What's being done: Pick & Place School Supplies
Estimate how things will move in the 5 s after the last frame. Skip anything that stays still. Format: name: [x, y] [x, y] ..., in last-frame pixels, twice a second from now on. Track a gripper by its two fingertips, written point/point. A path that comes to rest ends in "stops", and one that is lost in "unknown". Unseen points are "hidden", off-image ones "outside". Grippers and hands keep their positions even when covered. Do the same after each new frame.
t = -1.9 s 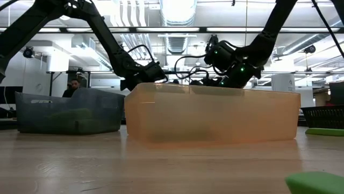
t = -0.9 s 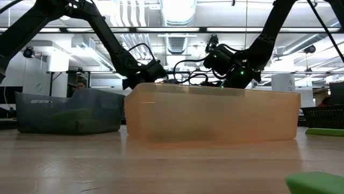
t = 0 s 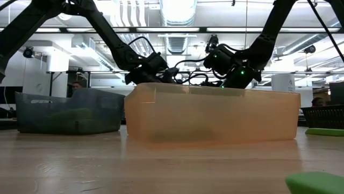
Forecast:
robot's left gripper: [183, 112]/[186, 106] [182, 112]/[186, 106] [181, 115]/[185, 110] [182, 114]/[185, 108] [182, 114]/[185, 109] [182, 114]/[185, 108] [179, 118]/[187, 105] [182, 111]/[188, 96] [183, 113]/[189, 99] [183, 117]/[189, 106] [183, 117]/[189, 105]

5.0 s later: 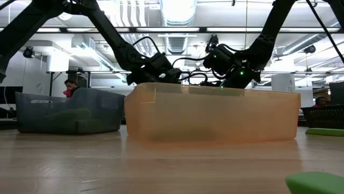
robot's left gripper: [183, 117]/[189, 105] [183, 117]/[190, 105] [184, 116]/[191, 103] [184, 116]/[191, 103] [184, 116]/[191, 103] [181, 119]/[187, 110] [182, 118]/[186, 113] [183, 117]/[185, 114] [183, 114]/[185, 112] [183, 114]/[185, 112] [183, 111]/[185, 108]
robot's right gripper: [196, 127]/[197, 128] [196, 127]/[197, 128] [196, 127]/[197, 128] [196, 127]/[197, 128] [196, 127]/[197, 128] [196, 127]/[197, 128] [196, 127]/[197, 128] [196, 127]/[197, 128] [197, 123]/[198, 124] [201, 107]/[202, 108] [218, 90]/[219, 90]

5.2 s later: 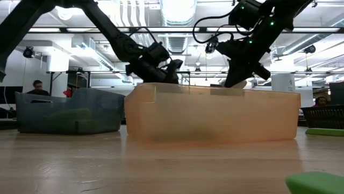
yellow and green crayon box: hidden [186, 61] [186, 43] [183, 75] [180, 98] [179, 99] [179, 99] [178, 97] [174, 90] [168, 91] hidden
robot's left gripper: [185, 102]/[186, 99] [186, 62]/[187, 59] [186, 38]/[187, 33] [186, 74]/[188, 70] [181, 100]/[183, 96] [184, 100]/[186, 96] [181, 100]/[183, 97] [182, 99]/[184, 94] [165, 90]/[167, 88] [164, 94]/[166, 92] [173, 100]/[175, 98]
robot's right gripper: [225, 87]/[226, 87] [228, 89]/[230, 90] [235, 92]/[236, 93] [244, 95]/[245, 95] stops

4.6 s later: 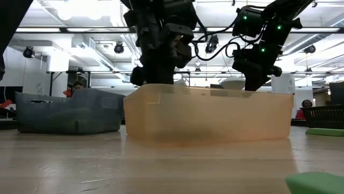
robot's left gripper: [166, 97]/[168, 95] [176, 99]/[179, 97] [177, 101]/[184, 94] [165, 109]/[175, 103] [183, 79]/[192, 73] [185, 58]/[192, 52] [171, 56]/[176, 50] [174, 45]/[177, 39] [149, 70]/[153, 65] [142, 91]/[147, 89] [137, 113]/[142, 113]

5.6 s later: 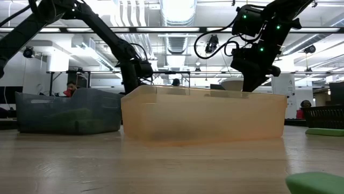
green eraser: hidden hidden hidden hidden hidden hidden [154, 81] [169, 57] [182, 30] stops
robot's left gripper: [134, 117]/[139, 116] [134, 119]/[139, 119] [135, 122]/[140, 122] [134, 125]/[139, 125] [135, 125]/[138, 125] [136, 124]/[138, 123] [145, 98]/[147, 96] [162, 60]/[164, 57] [180, 30]/[181, 26] [179, 33]/[180, 29] [179, 36]/[180, 31]

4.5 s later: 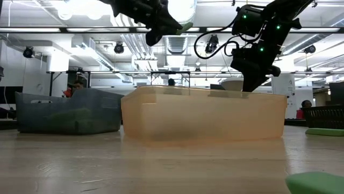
green eraser: [184, 29] [183, 31] [183, 31] [182, 34] [183, 31] [186, 24] [186, 24] [186, 24] [186, 24] [187, 23] [189, 22]
robot's left gripper: [179, 33]/[180, 29] [179, 36]/[180, 31] [179, 36]/[180, 31] [175, 42]/[176, 37] [178, 33]/[178, 28] [181, 30]/[180, 26] stops
robot's right gripper: [243, 95]/[244, 95] [238, 93]/[239, 93] [237, 93]/[238, 93] [231, 56]/[232, 57] outside [232, 7]/[232, 8] [231, 7]/[231, 11] [229, 9]/[229, 13] [232, 1]/[230, 10] outside/[230, 10] [228, 5]/[229, 22]

